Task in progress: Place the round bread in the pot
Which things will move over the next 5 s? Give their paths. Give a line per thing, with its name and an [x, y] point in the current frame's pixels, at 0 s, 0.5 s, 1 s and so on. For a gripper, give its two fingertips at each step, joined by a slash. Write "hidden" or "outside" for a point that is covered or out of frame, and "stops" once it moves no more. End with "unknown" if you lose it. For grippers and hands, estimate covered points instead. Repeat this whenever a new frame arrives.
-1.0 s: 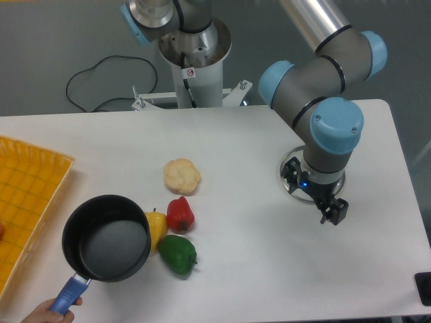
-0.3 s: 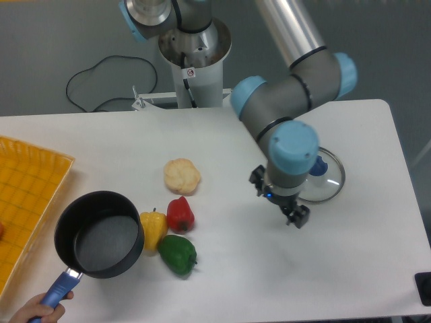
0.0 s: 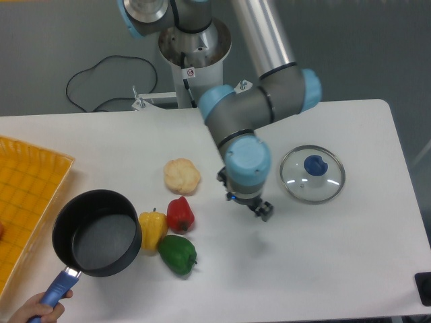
round bread: [182, 176] [182, 176] [182, 176] [182, 176] [184, 178] [186, 179] [188, 181] [197, 180] [215, 175] [214, 171] [196, 173]
black pot with blue handle: [94, 236] [96, 238] [97, 239] [97, 238] [98, 239] [99, 239] [100, 239] [99, 241] [101, 239] stops
gripper: [262, 211]/[235, 189] [211, 204]/[189, 179] [200, 191]/[180, 166] [199, 190]/[181, 168] [200, 194]/[183, 173] [195, 187]/[189, 181] [192, 184]/[192, 184] [202, 184]/[202, 184] [224, 173]/[224, 173] [226, 170]/[226, 170] [199, 175]/[199, 175]

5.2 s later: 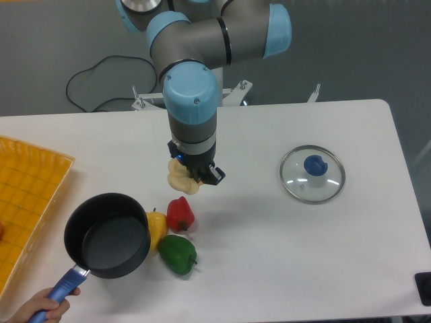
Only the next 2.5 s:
round bread: [186, 176] [179, 184] [130, 205] [104, 224] [102, 237] [106, 244]
gripper: [195, 177]/[195, 177] [193, 185]/[193, 185] [144, 204]/[144, 204] [110, 227]/[110, 227] [126, 242]/[98, 219] [127, 241]/[101, 219]

